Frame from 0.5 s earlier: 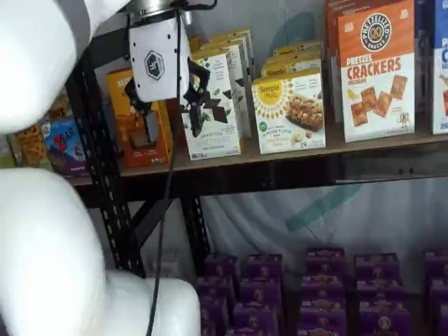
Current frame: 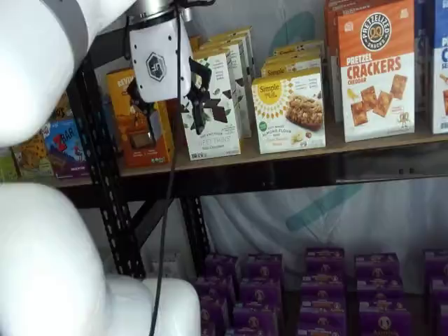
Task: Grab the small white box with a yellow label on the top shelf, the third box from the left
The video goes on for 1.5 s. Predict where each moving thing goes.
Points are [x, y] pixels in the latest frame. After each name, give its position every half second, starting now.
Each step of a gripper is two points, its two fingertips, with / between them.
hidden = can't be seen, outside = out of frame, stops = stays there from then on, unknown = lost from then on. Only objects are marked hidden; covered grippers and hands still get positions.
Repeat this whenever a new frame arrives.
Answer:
gripper: [158, 136]/[198, 132] [179, 128]/[219, 120] [201, 119]/[239, 110] [220, 108]/[258, 99]

